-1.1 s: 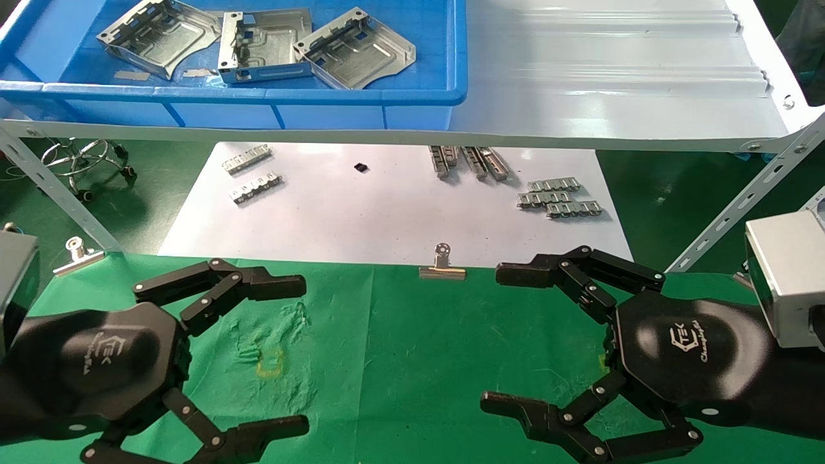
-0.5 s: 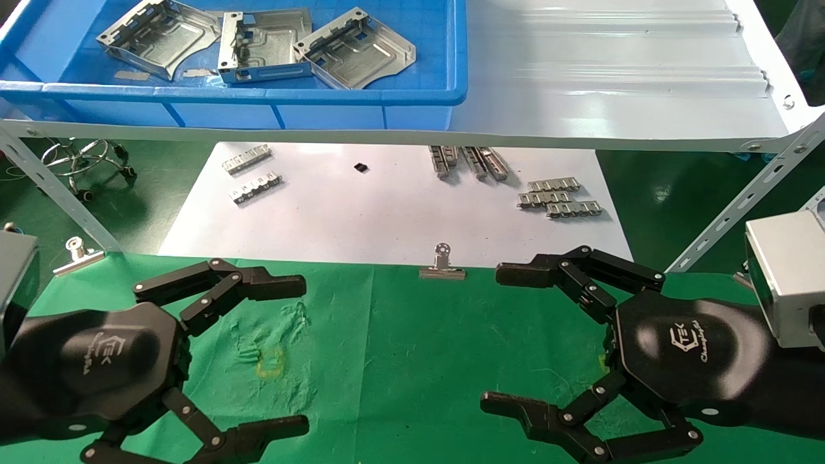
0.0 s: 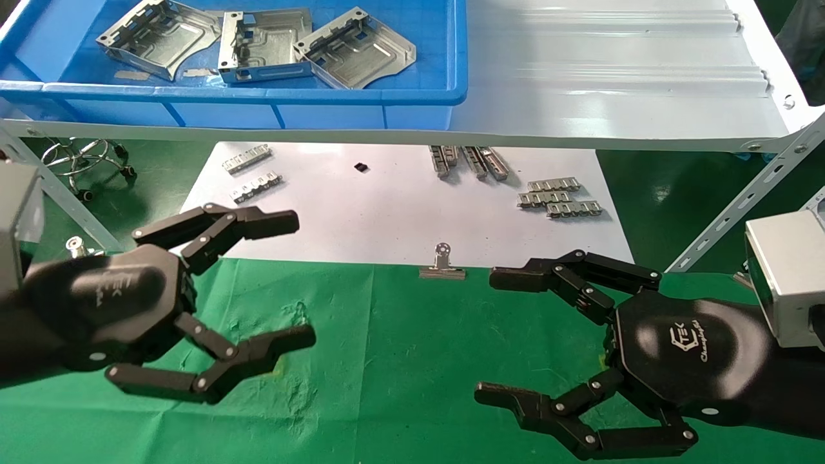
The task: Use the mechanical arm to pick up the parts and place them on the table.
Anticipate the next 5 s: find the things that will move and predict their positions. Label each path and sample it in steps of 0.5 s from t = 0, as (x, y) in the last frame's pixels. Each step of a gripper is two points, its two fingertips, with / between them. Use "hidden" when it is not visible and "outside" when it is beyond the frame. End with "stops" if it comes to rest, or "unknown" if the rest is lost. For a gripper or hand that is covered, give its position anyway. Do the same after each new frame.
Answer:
silver metal bracket: (266, 45) (266, 45) (266, 45) (266, 45) (266, 45) (262, 46) (254, 49) (247, 9) (245, 32) (253, 150) (247, 312)
robot's left gripper: (289, 336)/(280, 243) (286, 136)/(251, 86) (255, 53)/(211, 25) (244, 45)/(199, 27) (243, 53)/(199, 39) (241, 53)/(208, 43) (230, 45)/(216, 41) (222, 4)/(215, 2) outside (229, 112)/(225, 99) (245, 292)/(246, 281)
robot's right gripper: (445, 401)/(456, 287) (435, 379)/(444, 301) (430, 351)/(433, 322) (430, 340)/(431, 333) stops

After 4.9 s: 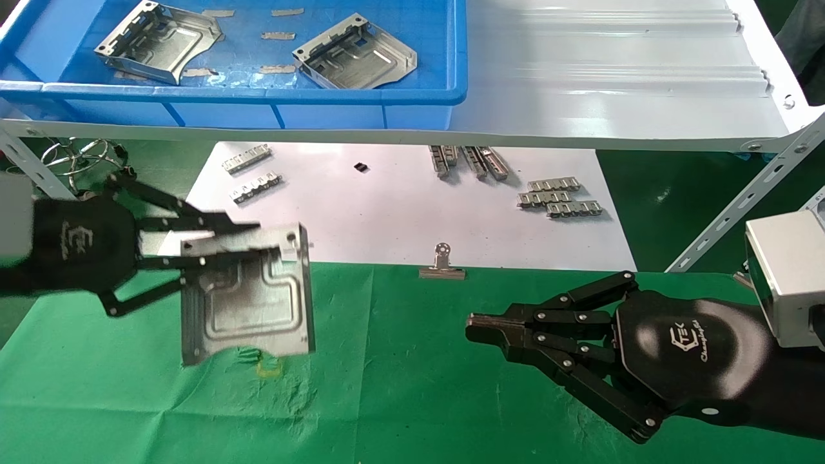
silver metal bracket: (247, 294) (244, 385) (259, 367) stops
robot's left gripper: (242, 259)/(242, 247) (248, 352)/(249, 342) (260, 347)/(261, 339) (265, 345)/(267, 337) (263, 345)/(264, 335) (273, 340)/(274, 312) (284, 357)/(282, 297) (286, 367)/(283, 289) (286, 380)/(284, 292) (281, 410)/(283, 306) (276, 443)/(282, 324)
robot's right gripper: (430, 339)/(431, 333) (430, 339)/(431, 333) (430, 339)/(431, 333) (430, 339)/(431, 333) (430, 339)/(431, 333) (430, 339)/(431, 333) (430, 342)/(431, 331) (431, 361)/(436, 314) (439, 389)/(449, 294) (447, 405)/(458, 285) (448, 406)/(459, 283)

